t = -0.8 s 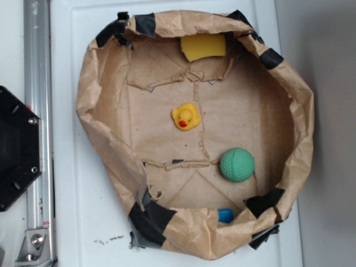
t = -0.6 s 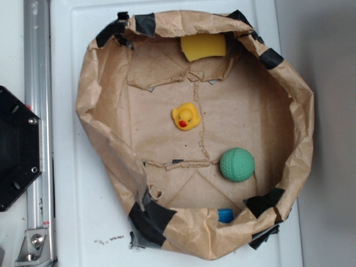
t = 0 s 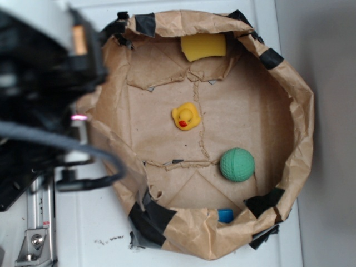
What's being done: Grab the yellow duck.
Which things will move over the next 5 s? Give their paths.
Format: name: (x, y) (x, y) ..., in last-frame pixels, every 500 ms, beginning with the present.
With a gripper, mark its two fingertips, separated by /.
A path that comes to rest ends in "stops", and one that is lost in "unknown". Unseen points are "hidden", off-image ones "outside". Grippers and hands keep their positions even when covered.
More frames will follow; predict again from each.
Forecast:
yellow rubber duck: (186, 116) (186, 116) (186, 116) (186, 116) (186, 116) (186, 116) (186, 116) (183, 115) (177, 114) (172, 112) (164, 110)
green dimpled ball: (237, 165) (237, 165) (237, 165) (237, 165) (237, 165) (237, 165) (237, 165) (237, 177) (223, 187) (206, 185) (200, 185)
black robot gripper: (58, 86)/(53, 147) (163, 84)/(154, 133) (184, 90)/(174, 131) (192, 93)/(181, 130) (192, 95)/(181, 131) (191, 97)/(181, 130) (190, 99)/(181, 128) (207, 103)/(197, 134) (215, 104)/(205, 140) (199, 101)/(189, 139) (174, 97)/(165, 136)

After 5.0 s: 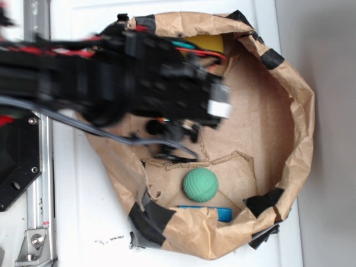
yellow rubber duck: (164, 110) (164, 110) hidden hidden hidden hidden (146, 111) hidden hidden hidden hidden
green dimpled ball: (200, 185) (205, 188) (206, 189) (199, 189) (192, 188) stops
black robot gripper: (174, 97)/(165, 136) (154, 88)/(146, 128) (156, 95)/(148, 136) (165, 101)/(158, 142) (172, 107)/(166, 141) (167, 108)/(162, 137) (162, 95)/(154, 136) (154, 95)/(146, 134) (147, 95)/(137, 132) (142, 100)/(134, 130) (147, 105)/(141, 131)

